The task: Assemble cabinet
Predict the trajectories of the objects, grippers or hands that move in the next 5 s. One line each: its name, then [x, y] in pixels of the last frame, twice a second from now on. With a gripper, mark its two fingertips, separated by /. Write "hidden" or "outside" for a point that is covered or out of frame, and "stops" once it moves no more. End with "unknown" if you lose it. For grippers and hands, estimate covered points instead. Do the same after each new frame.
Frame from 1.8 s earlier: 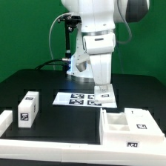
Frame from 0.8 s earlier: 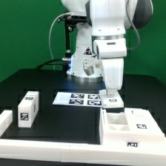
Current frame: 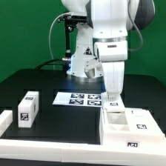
white cabinet door with handle: [113, 102] [113, 105] [115, 109] [116, 115] [118, 120] stops
gripper: [111, 99]/[111, 98] [111, 102]/[111, 101] [112, 105]/[112, 104] [115, 113]/[115, 112] [117, 119]/[116, 118] [117, 119]/[116, 118] [120, 100]/[119, 94] [113, 98]/[115, 89] [101, 94]/[114, 89] [96, 94]/[121, 91] [99, 99]/[131, 97]

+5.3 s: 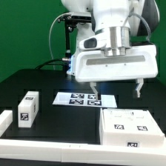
white cabinet door with handle: [118, 120] [118, 120] [118, 120] [118, 120] [118, 118] [119, 107] [120, 105] [121, 107] [120, 111] [118, 112] [120, 115]
white cabinet door with handle: [141, 122] [141, 122] [141, 122] [141, 122] [142, 119] [142, 110] [143, 108] [145, 109] [145, 112] [142, 114] [143, 116]
white cabinet body: [130, 128] [130, 128] [130, 128] [130, 128] [130, 125] [130, 115] [130, 110] [131, 111] [131, 112] [130, 112] [131, 112]
gripper: [103, 100]/[135, 98] [104, 114]/[134, 112] [107, 119]/[138, 117] [117, 118]/[127, 118] [118, 118]/[127, 118] [125, 89]/[134, 88] [124, 81]/[133, 81] [128, 80]/[137, 80] [126, 77]/[136, 77] [126, 76]/[136, 76] [128, 81]/[139, 81]

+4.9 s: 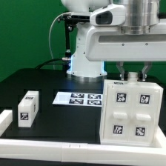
white cabinet door with handle: [120, 114] [119, 117] [119, 119] stops
white cabinet door with handle: [143, 116] [143, 118] [143, 120] stops
gripper: [128, 80]/[138, 80] [129, 83]/[139, 83] [128, 83]/[138, 83] [104, 61]/[140, 61] [93, 64]/[128, 64] [53, 78]/[88, 80] [44, 83]/[79, 84] [28, 89]/[64, 91] [18, 93]/[56, 93] [15, 101]/[52, 99] [14, 103]/[49, 101]

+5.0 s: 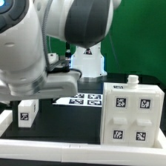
white rectangular cabinet top: [29, 109] [29, 109] [29, 109] [32, 105] [37, 100] [40, 95] [39, 94] [42, 93] [44, 90] [46, 91] [54, 89]
gripper: [14, 103]/[49, 101] [9, 104]/[42, 106] [16, 106]/[46, 111] [19, 107]/[41, 110] [28, 102]/[39, 104] [26, 95]/[37, 97] [33, 91]/[44, 94] [34, 90]/[45, 95] [33, 92]/[45, 91] [45, 92]/[56, 87] [46, 93]/[55, 85]

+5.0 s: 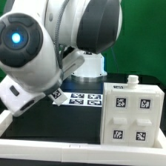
white rectangular cabinet top: [54, 89] [59, 88] [60, 93] [75, 109] [77, 111] stops
gripper: [46, 93]/[55, 85] [52, 89]/[60, 81] [46, 92]/[55, 79] [40, 97]/[57, 71] [39, 97]/[60, 73] [30, 84]/[59, 72] [27, 86]/[57, 74] [31, 82]/[62, 79] [41, 87]/[71, 92] [41, 91]/[72, 97] [48, 101]/[78, 108]

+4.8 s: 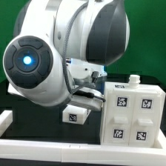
white rectangular cabinet top: [77, 111] [77, 111] [77, 111] [77, 111] [77, 111] [77, 110] [78, 110] [78, 109] [79, 109] [82, 108] [82, 108]
gripper: [48, 96]/[78, 103] [49, 106]/[78, 114] [47, 99]/[75, 107] [43, 96]/[68, 105] [57, 104]/[83, 114] [58, 107]/[82, 118] [45, 104]/[69, 111] [52, 105]/[76, 114] [56, 107]/[72, 113] [63, 109]/[64, 110] [55, 91]/[55, 91]

